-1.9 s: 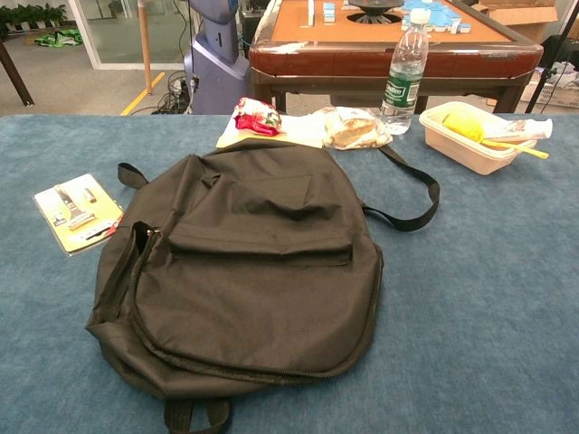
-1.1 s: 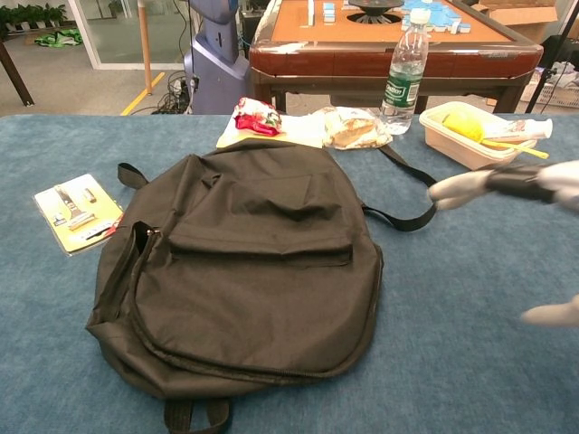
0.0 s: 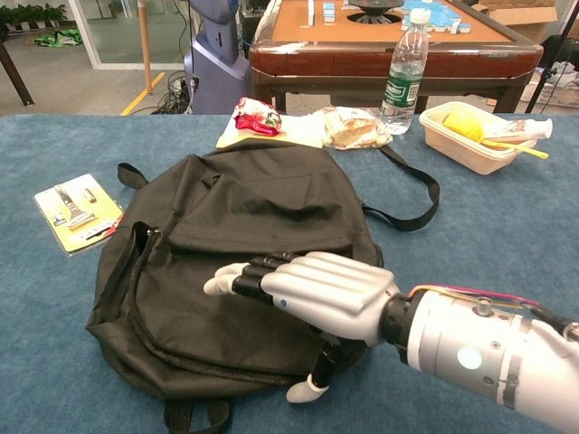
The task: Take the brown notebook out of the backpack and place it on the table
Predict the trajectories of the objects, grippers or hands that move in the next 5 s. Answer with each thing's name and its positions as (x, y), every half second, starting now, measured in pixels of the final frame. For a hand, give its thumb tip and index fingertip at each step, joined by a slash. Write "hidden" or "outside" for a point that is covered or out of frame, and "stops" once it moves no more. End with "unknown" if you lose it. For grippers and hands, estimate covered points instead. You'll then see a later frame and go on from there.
black backpack: (239, 269) (240, 264) (244, 263) (246, 259) (248, 261) (246, 264) (248, 259) (250, 250) (251, 243) stops
left robot hand: outside outside outside outside outside outside (38, 184)/(48, 172) (109, 239)/(134, 222) (166, 303)/(229, 263) (175, 306)/(256, 240) (189, 315)/(268, 245)
right robot hand: (288, 396)/(204, 288) (277, 354)/(212, 257) (293, 346)/(228, 258) (299, 326)/(242, 263) (312, 320)/(259, 271) (303, 259)/(273, 238) (317, 176)/(307, 169) (335, 130)/(332, 122) (340, 118)/(337, 112) (342, 119)/(339, 113) (345, 124)/(342, 117)

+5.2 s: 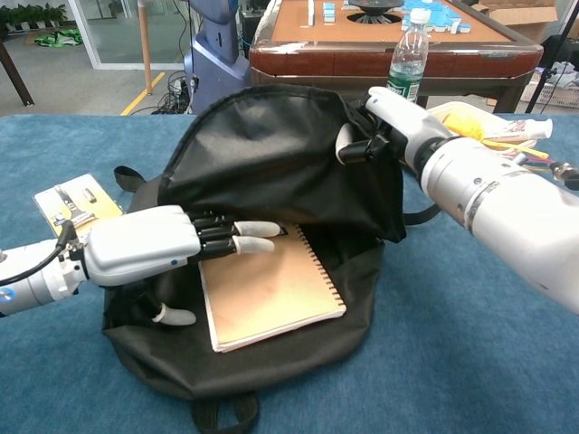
black backpack: (251, 245) (255, 247) (255, 248) (255, 248) (254, 245) (250, 238) (236, 238) (226, 250) (230, 252) stops
brown spiral notebook: (261, 276) (268, 276) (273, 272) (273, 270) (243, 262) (190, 234) (101, 163) (29, 137) (68, 137) (138, 138) (157, 178)
left robot hand: (194, 318)/(273, 247) (210, 318)/(287, 243) (223, 305)/(290, 238) (226, 280)/(272, 253) (208, 238)/(234, 251) (168, 161)/(198, 183) (72, 101)/(114, 128) (22, 45)/(62, 67) (53, 12)/(84, 24) (139, 22)/(163, 34) (174, 91)/(197, 101)
right robot hand: (346, 126)/(343, 118) (350, 127)/(346, 120) (349, 128)/(345, 121) (350, 128)/(347, 122) (356, 130)/(351, 123) (367, 132)/(362, 126) (353, 144)/(347, 136) (320, 216)/(290, 156) (364, 225)/(315, 107) (455, 170)/(416, 45) (477, 173)/(440, 51)

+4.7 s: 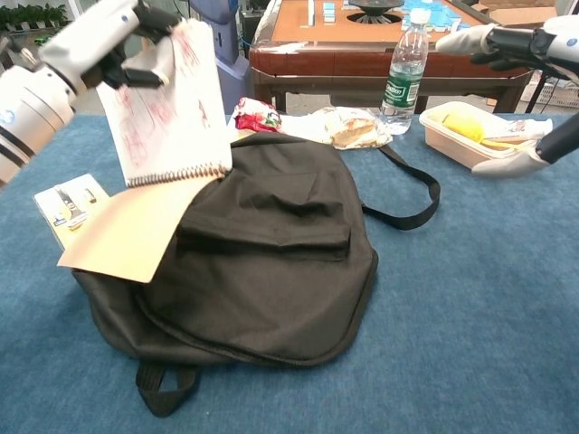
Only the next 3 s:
brown spiral notebook: (158, 149) (156, 195) (144, 211) (126, 237) (121, 260) stops
left robot hand: (166, 40)/(190, 60) (176, 121)/(199, 124) (148, 154)/(174, 106) (116, 157)/(138, 91) (33, 159)/(59, 88) outside outside
right robot hand: (472, 170)/(436, 46) (479, 175)/(442, 53) (473, 172)/(438, 47) (477, 165)/(444, 39) (532, 176)/(493, 52) outside outside

